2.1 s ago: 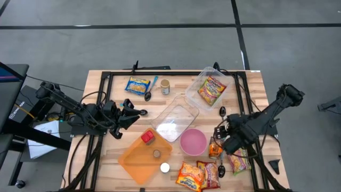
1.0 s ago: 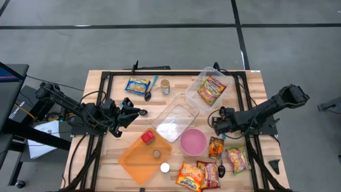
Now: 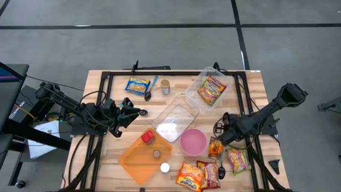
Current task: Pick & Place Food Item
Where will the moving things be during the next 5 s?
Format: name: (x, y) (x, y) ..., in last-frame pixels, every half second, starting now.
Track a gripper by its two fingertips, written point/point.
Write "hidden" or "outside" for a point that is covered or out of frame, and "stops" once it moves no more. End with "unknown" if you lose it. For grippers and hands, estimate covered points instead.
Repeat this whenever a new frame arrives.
blue-handled spoon: (224, 126) (224, 122) (209, 124) (188, 119) (178, 118) (170, 118) (173, 120) (175, 119) (174, 118) stops
robot's right gripper: (226, 128)/(226, 128) (224, 122)/(224, 122) (208, 126)/(208, 126) (187, 121)/(187, 121) (176, 113)/(176, 113) (165, 120)/(165, 120) (170, 121)/(170, 121) (173, 120)/(173, 120) (174, 120)/(174, 119) (174, 121)/(174, 119) (175, 125)/(174, 123)

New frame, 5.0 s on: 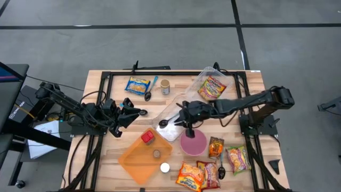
green and pink noodle packet: (238, 159) (238, 159) (238, 159) (238, 159) (238, 159) (238, 159) (238, 159) (238, 159) (238, 159) (237, 158) (233, 154)
robot's right gripper: (175, 125)/(174, 123) (181, 145)/(181, 143) (202, 173)/(202, 171) (214, 181)/(214, 179) (217, 177)/(218, 175) (227, 165)/(228, 163) (240, 162)/(241, 160) (246, 158)/(248, 157) (246, 161)/(248, 160) (242, 160)/(243, 160) (243, 149)/(243, 149)

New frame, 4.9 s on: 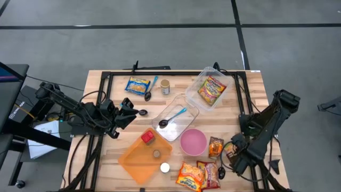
green and pink noodle packet: (235, 156) (227, 147) (218, 140) (214, 137) (214, 137) (213, 136) (212, 136) (212, 136) (212, 135) (212, 135) (217, 132)
robot's right gripper: (244, 151)/(244, 151) (234, 142)/(234, 142) (221, 132)/(221, 132) (212, 114)/(212, 114) (212, 115)/(212, 115) (214, 130)/(218, 126) (216, 136)/(221, 133) (218, 131)/(222, 128) (215, 132)/(218, 129) (215, 132)/(215, 132) (219, 130)/(219, 130)

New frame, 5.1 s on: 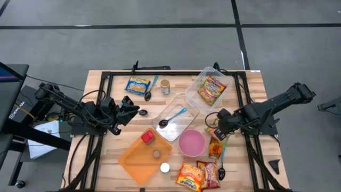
green and pink noodle packet: (218, 132) (216, 122) (213, 113) (210, 103) (207, 93) stops
robot's right gripper: (220, 129)/(220, 129) (221, 117)/(221, 117) (216, 91)/(216, 91) (212, 83)/(212, 83) (210, 89)/(210, 89) (208, 91)/(208, 91) (206, 92)/(206, 92) (206, 92)/(207, 92) (207, 91)/(209, 89) (209, 89)/(212, 87) (212, 111)/(214, 109)

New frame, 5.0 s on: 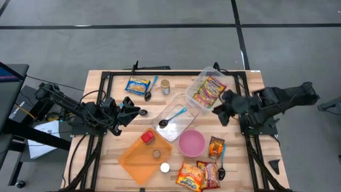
blue-handled spoon: (222, 163) (222, 163) (222, 163) (222, 163) hidden hidden hidden (222, 163) (224, 163) (227, 162) (231, 161)
robot's right gripper: (212, 111)/(214, 109) (220, 117)/(222, 116) (221, 137)/(224, 136) (223, 167)/(225, 166) (223, 162)/(226, 161) (222, 169)/(225, 162) (228, 171)/(224, 166) (224, 168)/(220, 165) (224, 168)/(220, 165) (223, 167)/(223, 166) (229, 164)/(229, 164)

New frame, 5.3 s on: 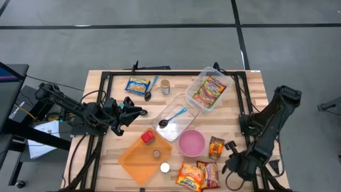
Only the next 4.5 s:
blue-handled spoon: (233, 161) (211, 138) (189, 118) (175, 118) (175, 118) (175, 117) (175, 118) stops
robot's left gripper: (142, 108)/(140, 112) (142, 108)/(140, 112) (142, 109)/(141, 113) (143, 110)/(142, 114) (143, 110)/(142, 114) (143, 109)/(142, 113) (143, 109)/(142, 113) (143, 109)/(142, 113) (143, 109)/(142, 113) (139, 102)/(137, 105)
robot's right gripper: (229, 164)/(229, 164) (202, 141)/(202, 141) (178, 117)/(178, 117) (171, 120)/(171, 120) (173, 117)/(173, 117) (173, 117)/(173, 117) (173, 118)/(173, 116) (170, 117)/(170, 114) (168, 121)/(168, 119) (167, 127)/(167, 125)

